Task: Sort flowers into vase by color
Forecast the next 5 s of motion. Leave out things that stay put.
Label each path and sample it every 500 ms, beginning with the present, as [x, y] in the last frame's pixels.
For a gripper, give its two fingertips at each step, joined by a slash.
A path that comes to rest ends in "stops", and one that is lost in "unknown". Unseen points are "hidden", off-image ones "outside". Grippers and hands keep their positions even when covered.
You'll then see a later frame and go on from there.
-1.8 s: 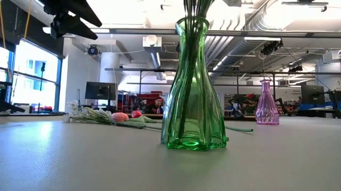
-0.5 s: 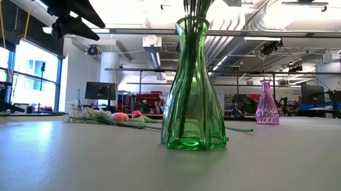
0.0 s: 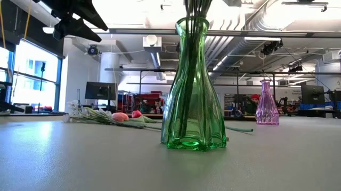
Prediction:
pale pink tulip: [144, 124] [144, 124] [144, 124] [144, 124] [144, 124] [144, 124] [144, 122] [146, 53] hidden hidden hidden
robot's left gripper: [102, 40]/[107, 31] [102, 40]/[107, 30] [109, 48]/[115, 39] [128, 90]/[139, 82] [122, 120]/[134, 114] [126, 124]/[137, 119] [130, 124]/[131, 124] [158, 48]/[158, 48] outside outside outside

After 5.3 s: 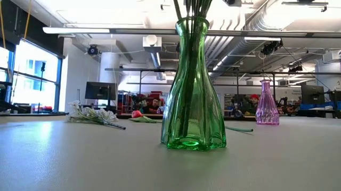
pale pink tulip: [177, 6] [183, 29] [189, 52] [191, 61] stops
white flower bunch: [93, 116] [93, 116] [93, 116] [93, 116] [93, 116] [93, 116] [93, 116] [93, 116] [93, 117] [120, 105] [164, 33]
robot's left gripper: outside outside outside outside outside [123, 7]/outside [103, 94]/[114, 88] [100, 112]/[110, 109] [96, 127]/[106, 125] [123, 102]/[123, 102] [162, 37]/[162, 37]
robot's right gripper: outside outside outside [208, 6]/[218, 26] [206, 50]/[219, 64] [203, 75]/[212, 86] [204, 72]/[213, 84] [209, 74]/[216, 85] [211, 75]/[219, 86] [200, 58]/[205, 74] [184, 8]/[181, 29]

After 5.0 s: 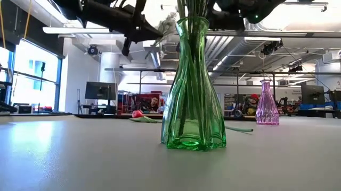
white flower bunch: [164, 33] [169, 24] [184, 23] [202, 25] [238, 20] [254, 24] [258, 40] [259, 55] [259, 59] [259, 64] [259, 65]
robot's left gripper: [162, 37]/[162, 37] [166, 32]/[166, 32] [179, 28]/[179, 28] [168, 51]/[169, 47] [165, 55]/[167, 51] [164, 56]/[166, 52] [164, 56]/[166, 52] [143, 60]/[145, 57] [110, 61]/[115, 57] [47, 57]/[58, 53] outside
robot's right gripper: [184, 8]/[181, 29] [178, 13]/[178, 30] [176, 16]/[176, 23] [195, 35]/[195, 35] [235, 31]/[235, 31] [249, 26]/[249, 26] [252, 37]/[252, 37] [248, 43]/[257, 47] [250, 7]/[263, 15] [252, 13]/[264, 20] [254, 15]/[265, 22]

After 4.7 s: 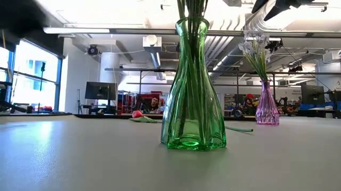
white flower bunch: hidden hidden hidden hidden [3, 125] [29, 61] [98, 34] [135, 14] [157, 7] [168, 6] [169, 4]
robot's left gripper: outside outside outside outside outside [49, 55]/[49, 55] [109, 28]/[109, 28] [139, 10]/[139, 10] [166, 1]/[166, 1] outside outside
robot's right gripper: [253, 14]/[265, 21] [254, 14]/[264, 22] [259, 18]/[270, 25] [260, 18]/[271, 25] [259, 18]/[270, 25] [256, 13]/[266, 23] outside/[241, 13] outside/[208, 4] outside outside/[183, 3] outside

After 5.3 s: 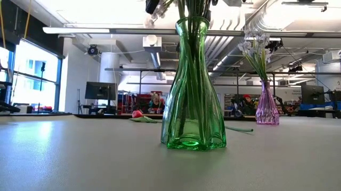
white flower bunch: [169, 4] [202, 2] [232, 2] [259, 6] [259, 5] [251, 11] [269, 14] [265, 21] [264, 25] [261, 38] [264, 51]
robot's left gripper: outside outside outside [161, 8]/[166, 6] [156, 32]/[162, 28] [156, 33]/[162, 29] stops
robot's right gripper: outside [192, 1]/[192, 1] [232, 5]/[232, 5] outside outside [254, 14]/[254, 14] [271, 22]/[271, 22] [269, 31]/[269, 31] [268, 21]/[268, 21] [266, 42]/[266, 42] [267, 52]/[268, 52]

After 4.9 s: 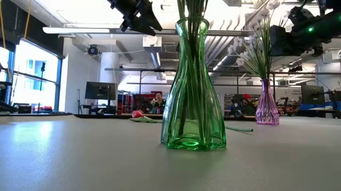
white flower bunch: [263, 51] [267, 52] [267, 52] [268, 52] [269, 51] [275, 50] stops
deep pink tulip: [148, 118] [148, 118] [148, 118] [148, 118] [148, 118] [148, 118] [148, 118] [145, 119] [141, 119] stops
robot's left gripper: [156, 35]/[161, 31] [153, 37]/[159, 33] [154, 36]/[159, 31] [153, 36]/[159, 32] [134, 57]/[143, 53] [131, 93]/[141, 89] [137, 121]/[147, 116] [133, 123]/[141, 121] [136, 106]/[142, 104] [157, 111]/[162, 108] [139, 115]/[144, 112]
robot's right gripper: [269, 54]/[269, 54] [264, 33]/[271, 36] [272, 40]/[274, 40] [276, 50]/[277, 50] [267, 25]/[272, 28] [267, 0]/[276, 12] outside/[270, 9] outside/[271, 0] outside stops

